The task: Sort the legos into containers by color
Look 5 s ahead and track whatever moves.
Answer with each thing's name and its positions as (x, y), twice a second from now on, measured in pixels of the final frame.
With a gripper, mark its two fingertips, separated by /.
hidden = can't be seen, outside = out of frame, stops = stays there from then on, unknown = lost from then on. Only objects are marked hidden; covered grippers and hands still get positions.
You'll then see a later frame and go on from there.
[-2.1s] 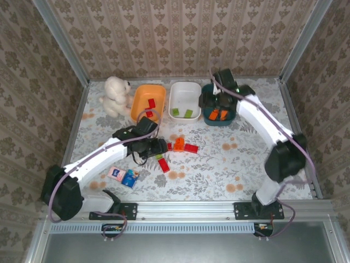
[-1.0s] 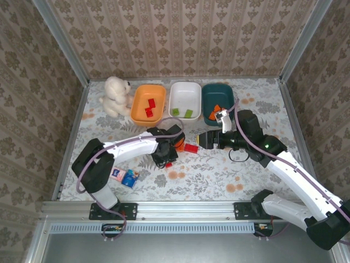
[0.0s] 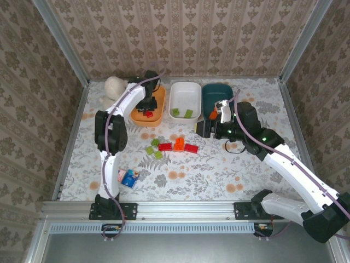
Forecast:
red lego brick: (147, 113) (144, 114) (138, 116) stops
green lego brick: (158, 155) (158, 155) (158, 155) hidden hidden hidden hidden hidden hidden (182, 108) (182, 108)
robot's left gripper: (143, 111)/(148, 111) (140, 114)/(145, 114) (138, 115)/(147, 115) (123, 109)/(135, 105) (113, 144)/(124, 137) (112, 148)/(123, 140) (120, 156)/(130, 149) (133, 153)/(143, 148) (134, 152)/(144, 147) (135, 150)/(145, 145) (155, 141)/(166, 140)
robot's right gripper: (195, 126)/(207, 126) (194, 127)/(206, 127) (180, 137)/(192, 135) (157, 163)/(169, 156) (155, 162)/(166, 156) (157, 158)/(164, 154) (161, 144)/(167, 142) (179, 103)/(185, 103) (180, 107)/(187, 108) (176, 98)/(187, 99) (188, 115)/(199, 115)

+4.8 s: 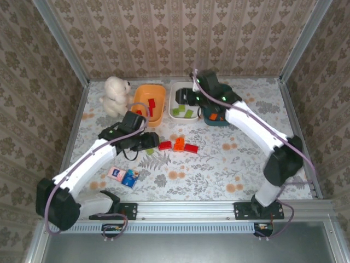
red lego brick: (191, 148) (191, 148) (191, 148) hidden hidden (191, 150) hidden (155, 110) (156, 113) (157, 115) (158, 117)
robot's left gripper: (146, 144)/(156, 142) (165, 140)/(176, 142) (179, 143)/(189, 147) (189, 142)/(197, 154) (190, 144)/(195, 157) (192, 148)/(194, 152) (181, 121)/(186, 124) (153, 107)/(158, 107) (154, 111)/(159, 111) (150, 114)/(160, 113) (136, 108)/(149, 105)
robot's right gripper: (178, 95)/(189, 96) (203, 133)/(214, 133) (209, 139)/(221, 140) (222, 139)/(235, 140) (226, 142)/(239, 144) (226, 142)/(239, 144) (222, 141)/(236, 142) (198, 135)/(210, 136) (192, 132)/(203, 132) (187, 128)/(198, 128) (174, 142)/(190, 140)

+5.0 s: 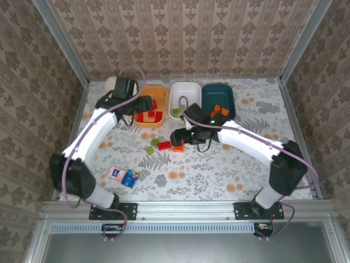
orange lego brick: (178, 147) hidden hidden hidden hidden hidden (221, 102) hidden hidden (221, 102) (221, 102)
robot's left gripper: (137, 107)/(149, 104) (126, 146)/(138, 141) (124, 152)/(135, 146) (128, 153)/(140, 147) (149, 146)/(162, 143) (157, 138)/(170, 136) (154, 138)/(167, 136) (138, 144)/(151, 140) (137, 155)/(148, 151) (139, 155)/(153, 152) (143, 154)/(154, 149)
robot's right gripper: (174, 142)/(190, 140) (170, 154)/(189, 151) (171, 151)/(184, 148) (175, 148)/(184, 147) (204, 111)/(213, 113) (212, 97)/(220, 98) (217, 101)/(226, 104) (211, 86)/(223, 90) (185, 122)/(197, 121) (190, 136)/(202, 134) (190, 136)/(202, 134)

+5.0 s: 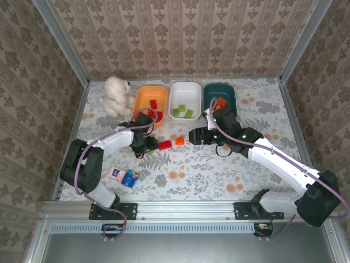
green lego brick: (150, 150) (149, 151) hidden hidden hidden (194, 103) stops
orange lego brick: (180, 141) (180, 141) (180, 141) (180, 141) (180, 141) (180, 141) (180, 141) (180, 141) (179, 141) (182, 137) (197, 116)
robot's left gripper: (143, 154)/(154, 149) (144, 154)/(152, 151) (144, 145)/(150, 143) (177, 107)/(182, 106) (190, 102)/(195, 101) (186, 101)/(196, 99) (154, 103)/(165, 100) (130, 145)/(141, 141) (127, 149)/(138, 144) (128, 149)/(139, 144) (138, 146)/(149, 142)
robot's right gripper: (190, 136)/(202, 134) (186, 135)/(198, 133) (186, 131)/(197, 130) (197, 115)/(208, 117) (206, 113)/(217, 116) (205, 118)/(217, 120) (180, 137)/(196, 134) (172, 140)/(187, 138) (174, 142)/(186, 141) (177, 140)/(184, 139) (207, 101)/(213, 103)

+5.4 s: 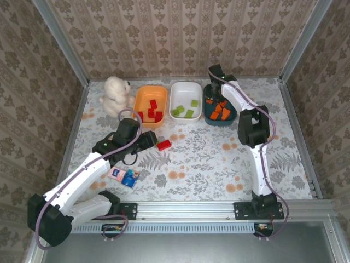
red lego brick: (164, 145) (164, 145) (164, 145) (164, 145) (164, 146) hidden hidden (144, 103) stops
orange lego brick: (209, 100) hidden hidden (213, 106) (213, 106) (213, 106) hidden hidden hidden (213, 106) (213, 106)
robot's left gripper: (143, 142)/(154, 138) (148, 144)/(160, 140) (156, 139)/(170, 141) (162, 139)/(170, 148) (163, 142)/(168, 149) (165, 130)/(169, 133) (145, 93)/(150, 94) (141, 100)/(147, 101) (141, 102)/(150, 103) (130, 98)/(143, 96) (112, 153)/(125, 145)
robot's right gripper: (209, 98)/(214, 99) (207, 96)/(217, 100) (205, 103)/(219, 105) (216, 125)/(231, 128) (218, 132)/(233, 135) (214, 133)/(228, 136) (188, 120)/(201, 121) (186, 119)/(198, 120) (185, 119)/(197, 120) (158, 138)/(171, 133) (150, 146)/(161, 136)

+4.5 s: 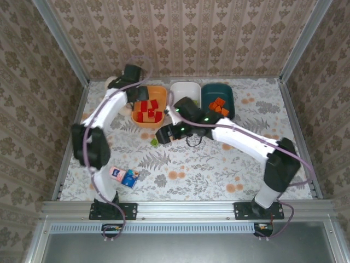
green lego brick: (155, 142) hidden hidden hidden hidden hidden hidden (178, 102) stops
robot's left gripper: (130, 98)/(143, 96) (112, 152)/(125, 145) (104, 160)/(117, 153) (106, 158)/(119, 152) (123, 140)/(135, 135) (134, 132)/(146, 127) (135, 129)/(146, 124) (132, 129)/(144, 124) (116, 145)/(133, 136) (91, 147)/(112, 140) (99, 136)/(118, 133)
robot's right gripper: (158, 138)/(171, 133) (150, 146)/(161, 136) (153, 148)/(161, 140) (154, 144)/(158, 141) (171, 109)/(177, 107) (177, 100)/(182, 102) (178, 101)/(186, 104) (180, 89)/(194, 93) (220, 126)/(241, 129) (250, 136)/(272, 142) (243, 127)/(264, 130)

